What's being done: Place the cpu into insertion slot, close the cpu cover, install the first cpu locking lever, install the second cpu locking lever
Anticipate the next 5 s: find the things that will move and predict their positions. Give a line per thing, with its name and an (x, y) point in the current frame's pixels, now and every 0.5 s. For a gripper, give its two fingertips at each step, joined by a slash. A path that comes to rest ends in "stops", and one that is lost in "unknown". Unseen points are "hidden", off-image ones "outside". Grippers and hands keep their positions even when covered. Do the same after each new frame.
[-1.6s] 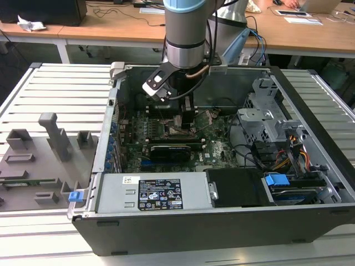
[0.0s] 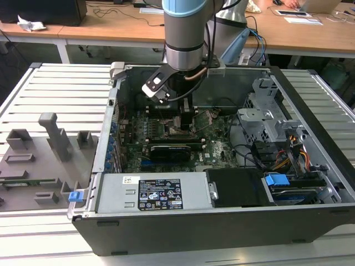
gripper: (185, 130)/(183, 119) (184, 131)/(182, 119) (182, 131)/(181, 120) (181, 132)/(180, 120) (180, 133)/(179, 121) stops

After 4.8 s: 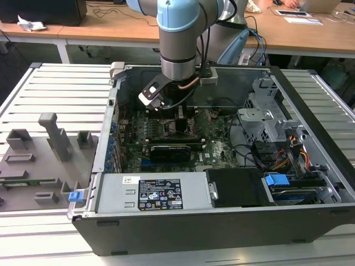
gripper: (180, 136)/(178, 123) (180, 134)/(179, 120) (180, 126)/(180, 122) (180, 122)/(180, 122) (180, 121)/(180, 121) (180, 121)/(180, 121) (180, 119)/(180, 119) (181, 117)/(181, 117) (181, 116)/(181, 115) (183, 116)/(183, 116) (183, 114)/(183, 113)

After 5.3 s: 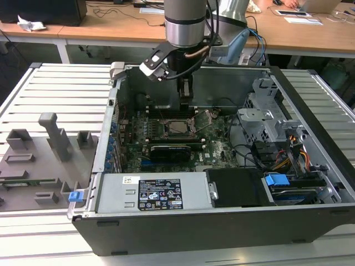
gripper: (184, 111)/(184, 111) (185, 111)/(185, 111) (187, 110)/(187, 110) (188, 109)/(188, 108) (194, 109)/(194, 109) (201, 110)/(201, 110) (205, 110)/(205, 110) (208, 110)/(208, 110) (212, 110)/(212, 110) (217, 111)/(217, 110) (218, 113)/(218, 113)

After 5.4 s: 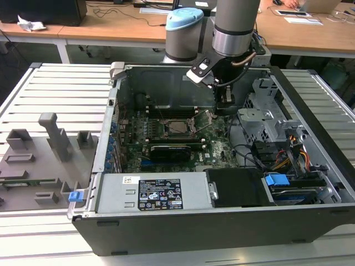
metal CPU socket cover: (202, 121) (202, 121) (202, 121) (201, 121) (200, 120) (199, 120) (198, 119) (197, 119) (195, 118) (194, 118) (192, 118)
gripper: (218, 115)/(218, 115) (218, 118)/(218, 118) (218, 119)/(218, 119) (215, 118)/(215, 118) (213, 117)/(213, 117) (211, 117)/(211, 117) (209, 117)/(209, 117) (208, 117)/(208, 117) (206, 117)/(206, 117) (203, 117)/(203, 117) (201, 117)/(201, 117)

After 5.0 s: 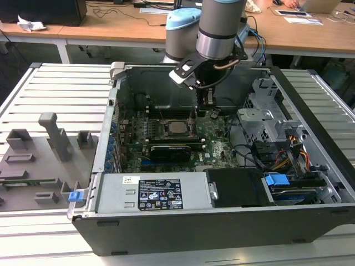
metal CPU socket cover: (192, 118) (185, 122) (179, 127) stops
gripper: (201, 117)/(201, 117) (198, 117)/(197, 117) (192, 117)/(192, 117) (187, 119)/(187, 119) (183, 120)/(183, 119) (181, 120)/(181, 120) (178, 120)/(178, 120) (176, 120)/(176, 120) (176, 117)/(176, 116) (177, 115)/(177, 115) (177, 113)/(177, 113)

